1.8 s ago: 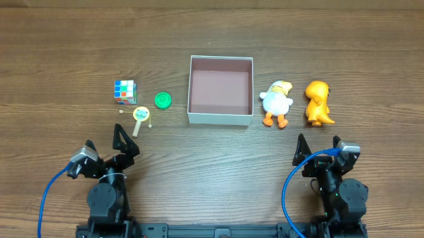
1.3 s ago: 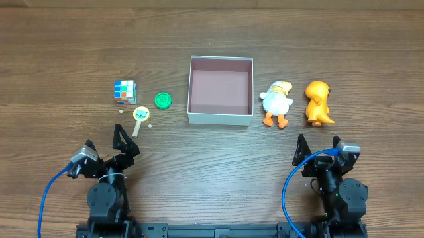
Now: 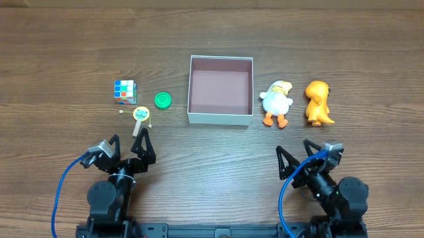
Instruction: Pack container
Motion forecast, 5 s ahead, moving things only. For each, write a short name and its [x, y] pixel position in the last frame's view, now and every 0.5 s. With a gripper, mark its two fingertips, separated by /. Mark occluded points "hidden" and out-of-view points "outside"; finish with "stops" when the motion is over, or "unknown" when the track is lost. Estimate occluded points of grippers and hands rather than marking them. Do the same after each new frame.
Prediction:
orange toy dinosaur: [319, 103] [319, 103] [319, 103] [319, 103] [318, 106] [254, 69] [215, 78] [204, 86] stops
robot's left gripper: [118, 137]/[144, 130] [111, 115]/[145, 107] [85, 93]/[118, 78] stops
robot's right gripper: [278, 148]/[305, 142] [299, 109]/[334, 111] [310, 87]/[344, 94] [310, 97]/[332, 105] [316, 110]/[319, 111] [258, 62]/[261, 62] [209, 84]/[214, 85] [196, 83]/[214, 88] [245, 50]/[269, 55] [276, 90]/[299, 98] [281, 105]/[284, 106]

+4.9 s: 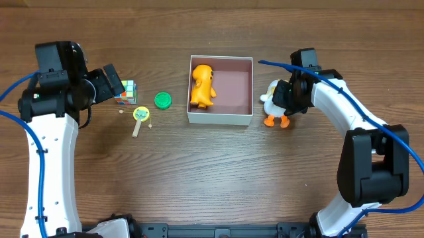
white plush duck: [276, 103] [256, 93] [237, 83] [222, 75] [228, 76] [233, 77] [233, 77] [232, 79] [234, 80] stops
robot's left gripper: [85, 94]/[118, 79] [85, 94]/[118, 79] [85, 94]/[118, 79] [85, 94]/[118, 79] [85, 94]/[118, 79] [85, 94]/[118, 79] [85, 94]/[118, 79] [85, 94]/[118, 79] [85, 94]/[118, 79] [85, 91]/[117, 74] [108, 94]/[136, 85]
robot's right gripper: [279, 102]/[283, 104] [262, 61]/[266, 62] [235, 78]/[238, 75] [229, 70]/[230, 67] [235, 76]/[239, 63] [224, 71]/[242, 41] [222, 52]/[227, 52] [221, 77]/[222, 77] [221, 61]/[236, 61] [253, 79]/[281, 81] [267, 83]/[298, 92]

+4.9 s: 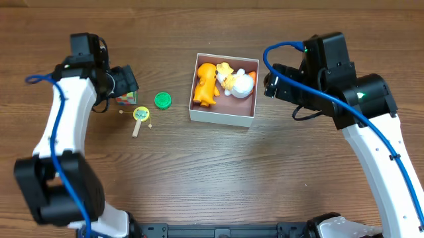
multicolored puzzle cube: [125, 92] [125, 92] [128, 92] hidden hidden [240, 100] [238, 101] [241, 104] [239, 106] stops
robot's left gripper: [106, 94]/[133, 83] [107, 88]/[133, 83] [122, 95]/[141, 94] [120, 70]/[137, 69] [222, 71]/[240, 77] [231, 97]/[247, 100] [229, 100]/[245, 102] [234, 103]/[251, 106] [228, 97]/[250, 101] [181, 64]/[205, 66] [119, 90]/[142, 89]
robot's right gripper: [267, 81]/[298, 90] [269, 88]/[297, 96] [267, 88]/[294, 96] [268, 90]/[294, 98] [363, 78]/[387, 109] [375, 84]/[398, 116] [375, 84]/[398, 116] [375, 85]/[398, 117] stops

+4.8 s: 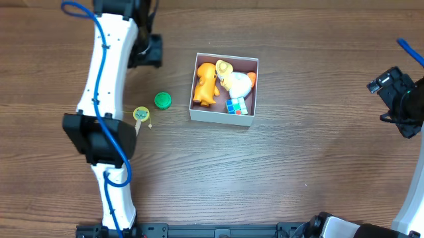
green round cap: [163, 100] [163, 100] [164, 100] [166, 99] [168, 99] [165, 100] [179, 103] [193, 105] [205, 107] stops
robot's left gripper: [139, 67]/[158, 67] [132, 100]/[154, 100] [157, 100]/[178, 105] [155, 95]/[176, 100] [163, 96]/[178, 100] [161, 99]/[174, 103] [200, 75]/[213, 82] [194, 102]/[213, 113] [150, 80]/[174, 87] [128, 142]/[151, 140] [132, 121]/[151, 124]
robot's right gripper: [374, 87]/[397, 118] [374, 86]/[398, 117] [374, 86]/[398, 117] [372, 88]/[396, 118] [372, 87]/[396, 118] [372, 88]/[396, 119] [371, 90]/[395, 120] [370, 91]/[394, 121] [369, 92]/[394, 123] [368, 95]/[393, 125] [368, 96]/[392, 126]

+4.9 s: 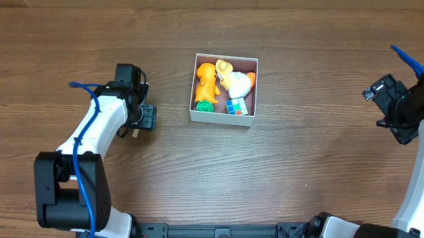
yellow rattle drum with wooden handle: [140, 119] [140, 119] [154, 88] [202, 79] hidden [218, 95] stops
robot's left gripper: [131, 121]/[151, 123] [136, 128]/[148, 130] [139, 119]/[140, 120] [208, 91]/[209, 92] [213, 91]/[220, 102] [134, 57]/[174, 70] [64, 82]/[113, 77] stops
robot's right gripper: [368, 96]/[392, 126] [367, 96]/[392, 127] [368, 96]/[392, 127] [369, 94]/[393, 125] [369, 93]/[393, 123] [359, 87]/[384, 114] [335, 116]/[368, 120] [333, 122]/[369, 124] [294, 154]/[333, 128] [272, 166]/[300, 145] [269, 168]/[297, 147]

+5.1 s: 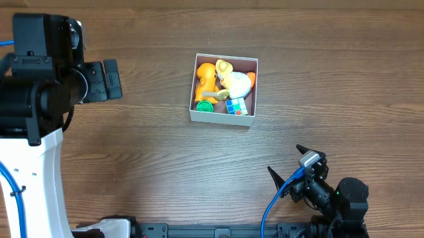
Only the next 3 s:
robot's left gripper: [65, 82]/[114, 76] [64, 88]/[113, 83] [80, 123]/[124, 122] [100, 139]/[138, 139] [105, 142]/[141, 142] stops

